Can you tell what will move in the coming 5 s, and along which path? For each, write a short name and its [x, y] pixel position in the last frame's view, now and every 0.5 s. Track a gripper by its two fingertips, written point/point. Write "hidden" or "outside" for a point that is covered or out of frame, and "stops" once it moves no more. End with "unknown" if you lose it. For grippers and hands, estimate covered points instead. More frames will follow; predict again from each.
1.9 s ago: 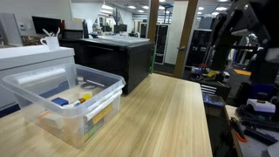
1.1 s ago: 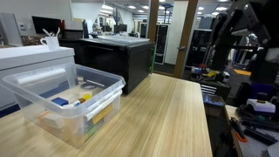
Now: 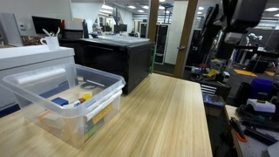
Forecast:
gripper: [204, 54]/[220, 59] [193, 41]/[193, 41] [191, 51]/[186, 53] [191, 51]/[186, 54] [177, 40]/[171, 43] [166, 33]/[160, 36] [164, 31]/[157, 34] [163, 46]/[157, 51] [165, 56]/[160, 62] [173, 47]/[167, 53] [172, 46]/[166, 52]

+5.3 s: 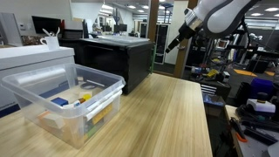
gripper: [173, 47]/[167, 52] [178, 46]/[172, 51] [157, 27]/[150, 32] [153, 26]/[146, 30] [153, 27]/[147, 32] [155, 31]/[149, 36] [168, 28]/[161, 33] [170, 31]/[163, 36] [171, 31]/[164, 36] [166, 34]/[159, 39] [161, 40]/[155, 45]

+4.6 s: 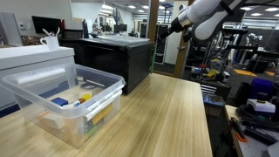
gripper: [164, 36]/[158, 40] [161, 40]/[155, 45] [160, 40]/[154, 45] [155, 39]/[149, 44] [155, 39]/[150, 44] [159, 46]/[154, 51] [158, 45]/[154, 50] [158, 49]/[154, 54] [156, 48]/[151, 52] [155, 47]/[150, 50] [154, 48]/[149, 52]

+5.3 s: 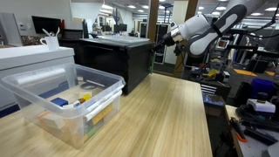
gripper: [153, 48]/[149, 52] [157, 41]/[153, 45] [157, 38]/[154, 43] [155, 38]/[153, 43] [154, 40]/[152, 46] [156, 42]/[153, 47] [158, 46]/[155, 51] [155, 50]/[153, 54] stops

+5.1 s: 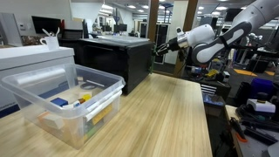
gripper: [155, 50]/[153, 55] [154, 51]/[153, 53] [154, 51]/[153, 52] [154, 51]/[154, 52] [155, 50]/[155, 51] [155, 48]/[154, 49] [155, 47]/[154, 48] [155, 47]/[153, 49] [157, 48]/[152, 50] stops

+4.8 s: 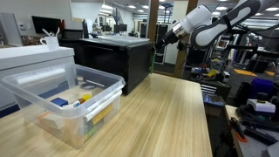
gripper: [157, 49]/[152, 51] [156, 52]/[151, 54] [155, 54]/[150, 56] [155, 52]/[150, 53] [150, 36]/[145, 34] [147, 30]/[142, 28] [142, 29]/[137, 27] [135, 31]/[128, 27] [131, 38]/[124, 35] [140, 53]/[135, 52] [151, 53]/[146, 53]

